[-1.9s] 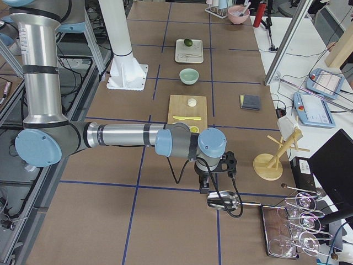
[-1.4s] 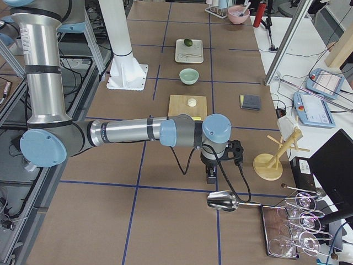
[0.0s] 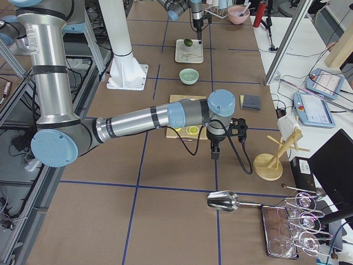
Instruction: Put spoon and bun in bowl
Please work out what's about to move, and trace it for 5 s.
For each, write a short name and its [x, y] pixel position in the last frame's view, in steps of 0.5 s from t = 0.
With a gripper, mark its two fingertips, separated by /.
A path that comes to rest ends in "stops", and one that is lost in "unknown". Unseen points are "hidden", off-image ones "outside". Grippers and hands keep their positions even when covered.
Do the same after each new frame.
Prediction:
robot's left gripper: [199, 40]/[198, 45] [195, 50]/[194, 55] [193, 54]/[193, 58] [193, 55]/[193, 58] [193, 55]/[193, 56] [193, 51]/[193, 52] [195, 55]/[195, 55] [196, 64]/[196, 65] [195, 70]/[195, 70] [195, 71]/[195, 72] [194, 68]/[197, 70]
robot's right gripper: [214, 137]/[214, 156] [213, 131]/[213, 149] [212, 125]/[212, 142] [212, 123]/[211, 140] [211, 122]/[211, 139] [211, 113]/[210, 129] [208, 102]/[206, 116] [202, 94]/[200, 106] [198, 91]/[196, 103] [195, 93]/[193, 104] [194, 95]/[193, 105]

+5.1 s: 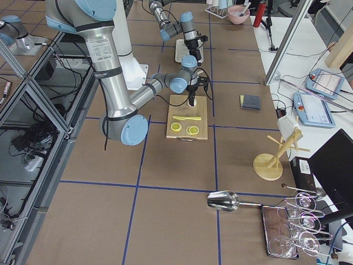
white round bun: [192, 102] [192, 102] [193, 95] [194, 84] [195, 73] [192, 73] [189, 74] [186, 76] stops
robot's left gripper: [194, 66]/[198, 68] [197, 56]/[201, 56] [202, 45]/[206, 45] [207, 31]/[209, 33] [209, 21]/[209, 25] [211, 12]/[209, 17] [212, 8]/[210, 14] [209, 6]/[207, 11] outside/[205, 4] outside/[201, 1] outside/[199, 1]
robot's right gripper: [193, 95]/[192, 106] [192, 99]/[192, 105] [192, 98]/[192, 100] [195, 83]/[195, 84] [195, 71]/[195, 72] [192, 68]/[192, 70] [192, 61]/[192, 72] [197, 63]/[196, 73] [203, 79]/[204, 90] [208, 102]/[211, 115] [205, 128]/[209, 144]

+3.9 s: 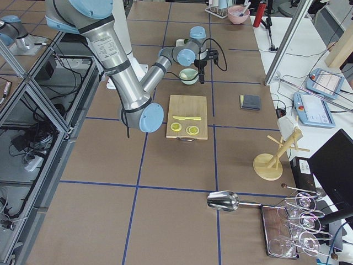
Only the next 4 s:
robot's left gripper: [208, 1]/[205, 6] outside/[202, 1] outside/[199, 1] outside/[199, 1] outside/[199, 1] stops
robot's right gripper: [202, 74]/[203, 85] [207, 96]/[210, 108] [207, 122]/[210, 137] [202, 150]/[206, 168] [198, 167]/[202, 187] [197, 170]/[200, 190] stops

